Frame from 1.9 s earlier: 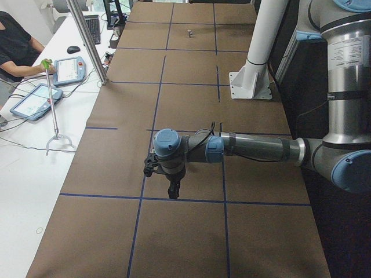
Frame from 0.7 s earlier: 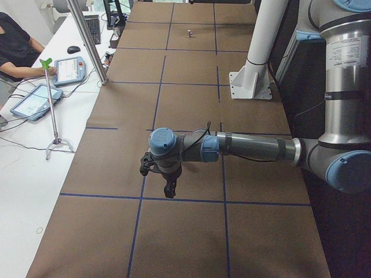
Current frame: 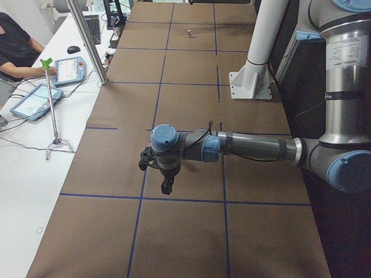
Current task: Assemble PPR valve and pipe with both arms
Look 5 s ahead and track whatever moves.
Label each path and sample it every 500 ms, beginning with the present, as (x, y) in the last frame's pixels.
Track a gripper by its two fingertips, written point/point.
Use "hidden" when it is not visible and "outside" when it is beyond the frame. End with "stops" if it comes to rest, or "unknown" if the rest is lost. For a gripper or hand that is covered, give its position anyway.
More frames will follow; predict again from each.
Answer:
white PPR valve with brass end: hidden hidden (178, 153) (178, 153) (178, 153) (177, 152) (177, 150) (174, 126) (180, 100) (189, 77) (188, 78)
robot's left gripper: (171, 191)/(177, 171) (171, 171)/(174, 154) (176, 153)/(176, 137) (178, 155)/(178, 140) (178, 156)/(178, 142) (179, 154)/(179, 147) (178, 152)/(178, 146) (173, 127)/(173, 121) (183, 89)/(183, 85) (189, 74)/(189, 71) (188, 75)/(188, 71)

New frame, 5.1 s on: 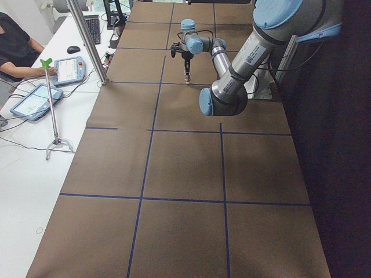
robot's right gripper: (191, 6)/(188, 3) (191, 6)/(188, 3) (191, 7)/(188, 3) (191, 7)/(188, 3) (191, 7)/(188, 4) (191, 10)/(189, 6) (190, 21)/(189, 17) (190, 32)/(190, 27) (191, 36)/(190, 31) (191, 37)/(191, 33) (190, 36)/(190, 34)

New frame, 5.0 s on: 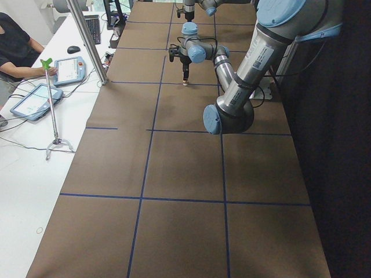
robot's left gripper: (185, 80)/(184, 70) (185, 81)/(184, 71) (187, 86)/(187, 75) (189, 91)/(189, 80) stops
robot's right gripper: (190, 36)/(190, 34) (188, 35)/(188, 34) (185, 46)/(186, 45) (186, 61)/(188, 60) (186, 67)/(187, 66) (186, 69)/(187, 67) (186, 69)/(188, 68) (186, 70)/(188, 68) (186, 71)/(187, 69) stops

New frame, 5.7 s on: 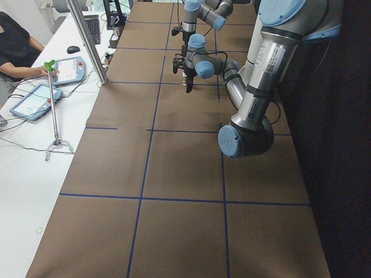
robot's left gripper: (188, 93)/(188, 81) (181, 106)/(183, 95) (170, 131)/(177, 119) (161, 155)/(170, 139) (167, 174)/(176, 156) (173, 189)/(179, 169) (176, 194)/(181, 173) (179, 194)/(183, 173) (181, 199)/(184, 178) (179, 199)/(183, 179) (175, 198)/(178, 178)
robot's right gripper: (184, 61)/(189, 57) (186, 44)/(190, 40) (184, 28)/(185, 23) (182, 11)/(182, 6) (184, 3)/outside (185, 2)/outside (186, 1)/outside (187, 1)/outside stops

